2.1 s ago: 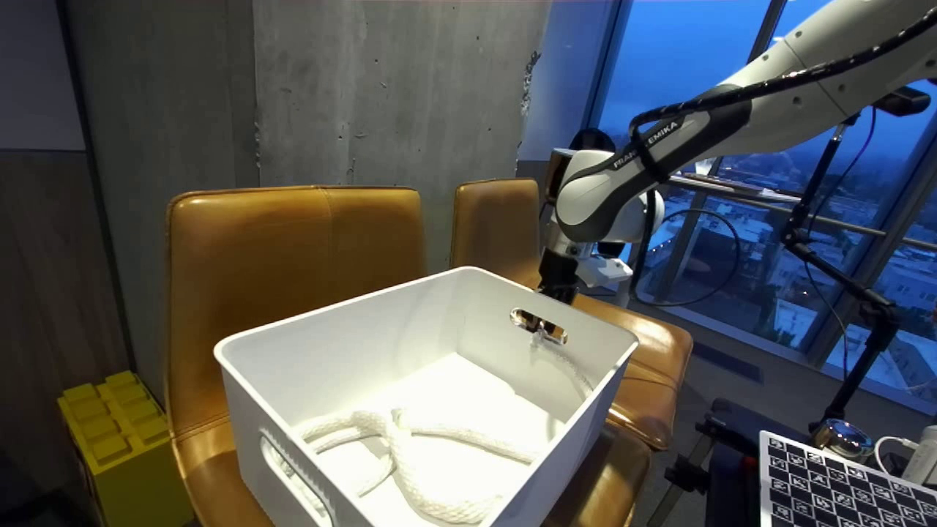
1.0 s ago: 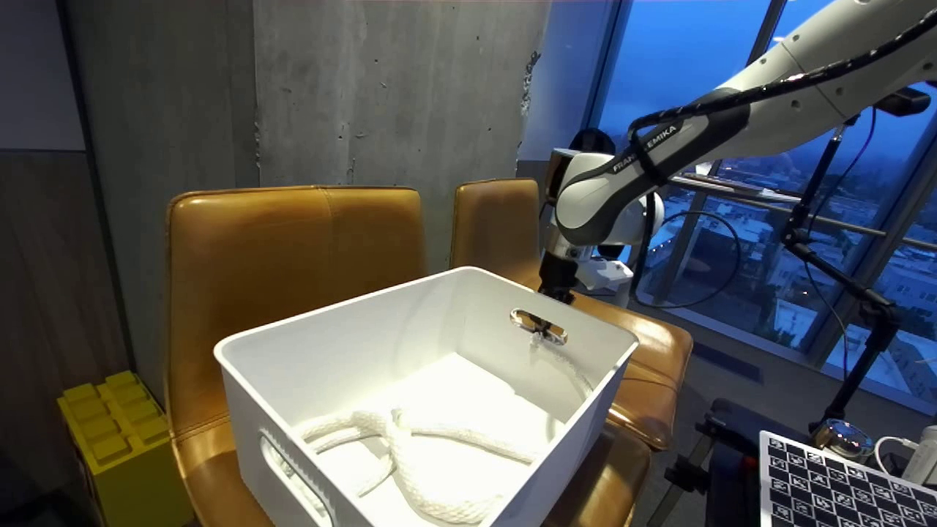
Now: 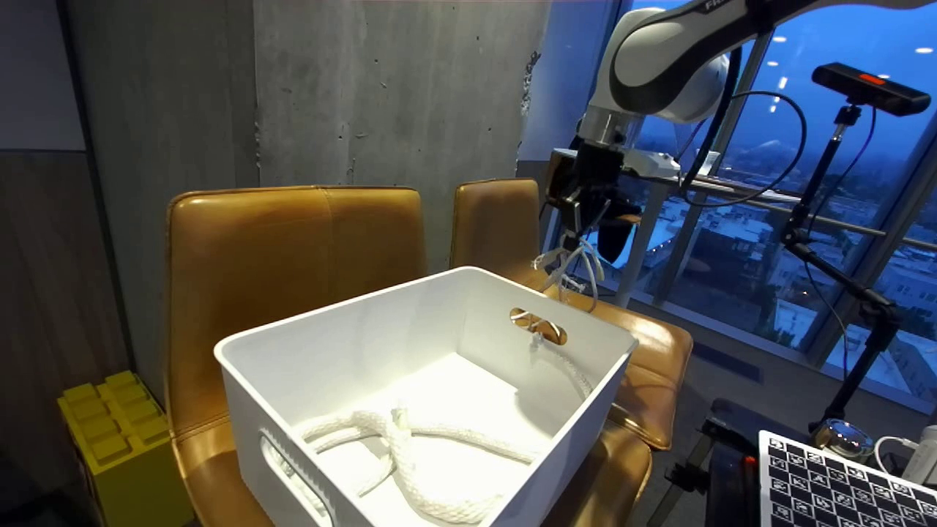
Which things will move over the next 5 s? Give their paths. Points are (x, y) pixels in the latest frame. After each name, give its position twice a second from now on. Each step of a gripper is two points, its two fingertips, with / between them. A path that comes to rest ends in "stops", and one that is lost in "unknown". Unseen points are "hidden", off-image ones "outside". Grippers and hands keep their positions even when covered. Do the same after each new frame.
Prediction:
thin white rope: (567, 288) (586, 307) (574, 343) stops
gripper: (572, 249)/(570, 249) (596, 271)/(595, 272) (607, 278)/(599, 282) (608, 293)/(602, 297) (613, 323)/(596, 335) (603, 332)/(583, 346) (601, 336)/(581, 350) (598, 326)/(578, 338) (593, 329)/(574, 341) (588, 334)/(570, 345) (594, 335)/(578, 346)

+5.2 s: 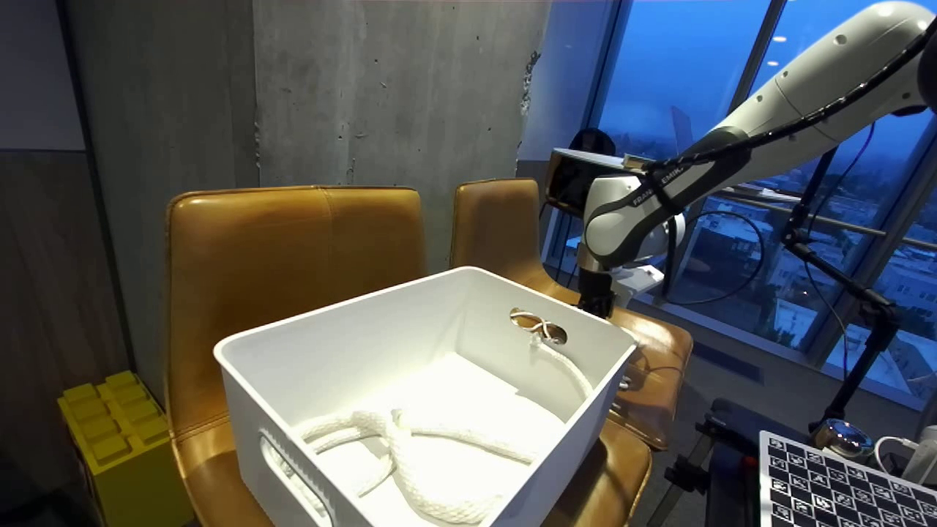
thin white rope: (574, 343) (574, 343) (574, 343) (572, 339) (566, 315) (554, 269) (536, 229) (508, 181) (467, 187) (330, 233) (317, 315)
gripper: (596, 335)/(579, 346) (590, 336)/(581, 341) (584, 338)/(583, 339) (580, 322)/(579, 323) (573, 279)/(572, 280) (559, 201)/(558, 201) (543, 119)/(542, 119) (500, 17)/(498, 16) outside outside outside

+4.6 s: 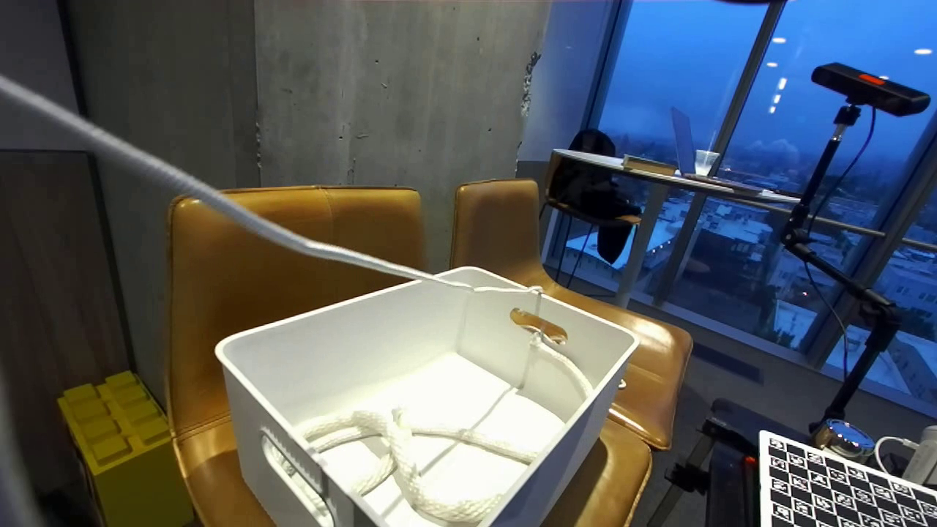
thin white rope: (300, 243) (321, 333) (302, 304) (280, 266) (384, 316) (425, 333) (435, 389) (439, 413) stops
gripper: outside outside outside outside (317, 138)/(313, 138) (419, 231)/(416, 232) (456, 291)/(445, 297) (503, 262)/(478, 280) (520, 265)/(509, 292) (501, 273)/(509, 309) (505, 289)/(520, 324)

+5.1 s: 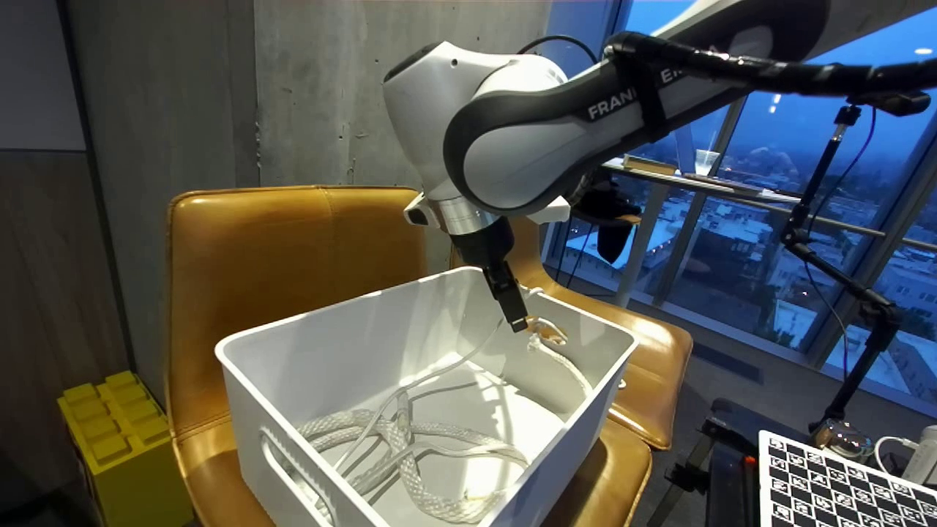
thin white rope: (439, 414) (439, 413) (435, 404) (421, 347) (409, 309) (408, 333) (421, 385) (445, 427) stops
gripper: (505, 292)/(521, 325) (516, 319)/(522, 332) (502, 316)/(503, 318) (443, 219)/(443, 221) (402, 158)/(402, 160) (371, 208)/(370, 210) (386, 301)/(384, 303) (434, 302)/(421, 328) (487, 268)/(485, 304) (505, 270)/(520, 303) (507, 306)/(533, 343)

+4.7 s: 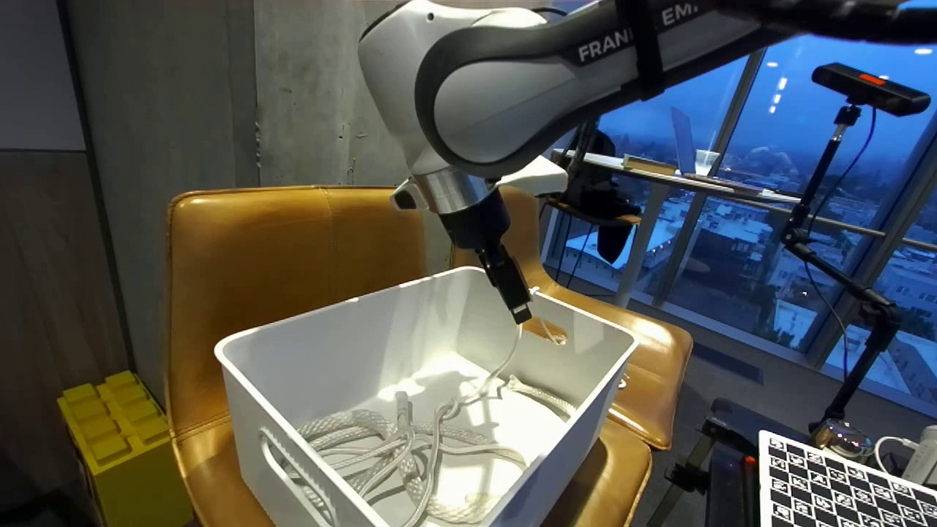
thin white rope: (445, 427) (447, 429) (449, 430) (468, 429) (497, 420) (538, 392) (563, 358) (547, 332) (525, 348) (529, 403) (529, 403)
white plastic bin: (425, 410) (425, 410) (425, 410) (449, 408) (485, 404) (517, 397) stops
thick white braided rope: (429, 449) (429, 449) (429, 449) (447, 447) (475, 440) (505, 425) stops
gripper: (504, 282)/(524, 316) (510, 306)/(538, 342) (528, 319)/(551, 344) (564, 334)/(569, 338) (609, 338)/(609, 338) (627, 280)/(628, 281) (633, 242)/(634, 242) (586, 156)/(586, 156) (570, 220)/(572, 225) (615, 266)/(623, 287) (624, 244)/(626, 265)

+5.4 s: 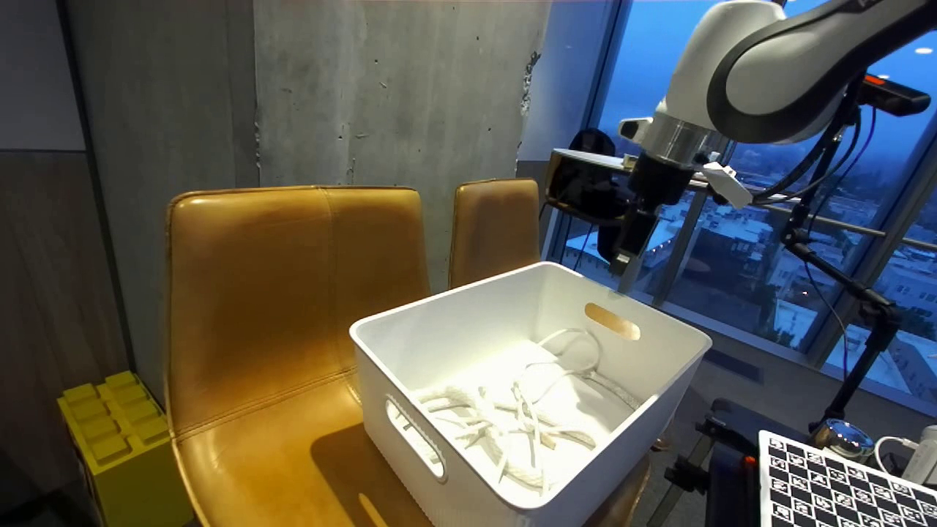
thin white rope: (529, 403) (529, 403) (515, 405) (500, 408) (487, 411) (479, 415) (471, 418) stops
white plastic bin: (523, 400) (523, 400) (504, 402) (483, 405) (466, 407) (456, 408) (446, 409) stops
thick white braided rope: (511, 426) (511, 426) (498, 432) (483, 439) (471, 445) (464, 448) (456, 452) stops
gripper: (618, 252)/(615, 273) (608, 285)/(603, 304) (600, 315)/(598, 322) (578, 312)/(576, 314) (543, 318)/(542, 320) (527, 319)/(525, 322) (527, 313)/(515, 329) (553, 248)/(534, 260) (595, 236)/(578, 237) (599, 272)/(581, 272) (588, 296)/(566, 297)

